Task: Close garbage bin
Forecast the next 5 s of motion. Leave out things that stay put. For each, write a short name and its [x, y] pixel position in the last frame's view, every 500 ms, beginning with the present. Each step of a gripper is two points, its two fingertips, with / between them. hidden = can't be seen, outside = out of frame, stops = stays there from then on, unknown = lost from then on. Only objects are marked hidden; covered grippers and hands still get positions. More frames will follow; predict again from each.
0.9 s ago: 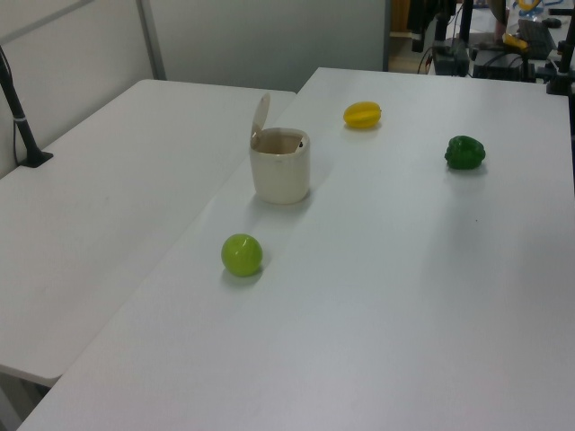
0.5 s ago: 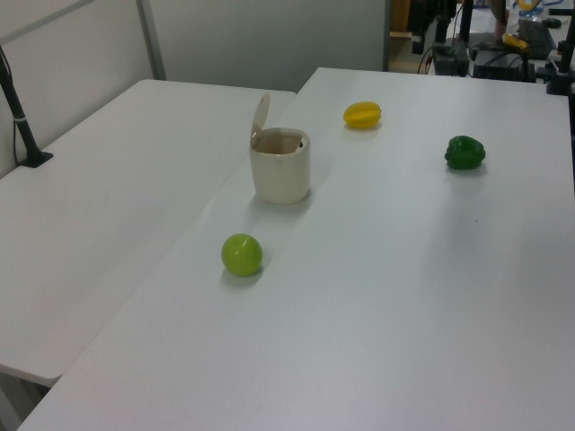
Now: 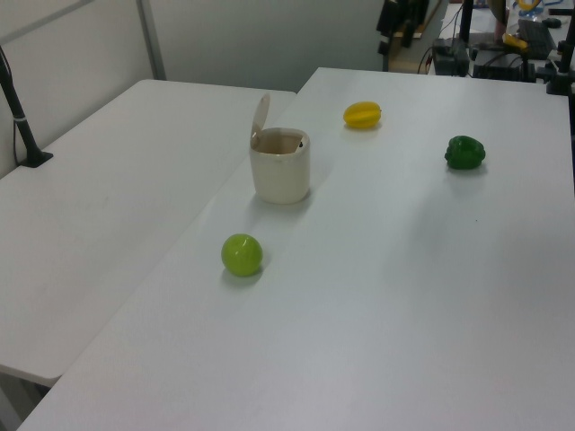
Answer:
gripper: [403, 47]/[382, 54] [335, 48]/[325, 51] [289, 50]/[289, 50] [266, 70]/[266, 70] [260, 73]/[259, 73] [257, 90]/[257, 90] [270, 107]/[270, 107] [290, 131]/[290, 131] [294, 137]/[293, 137] [294, 138]/[293, 138] [292, 123]/[292, 123]

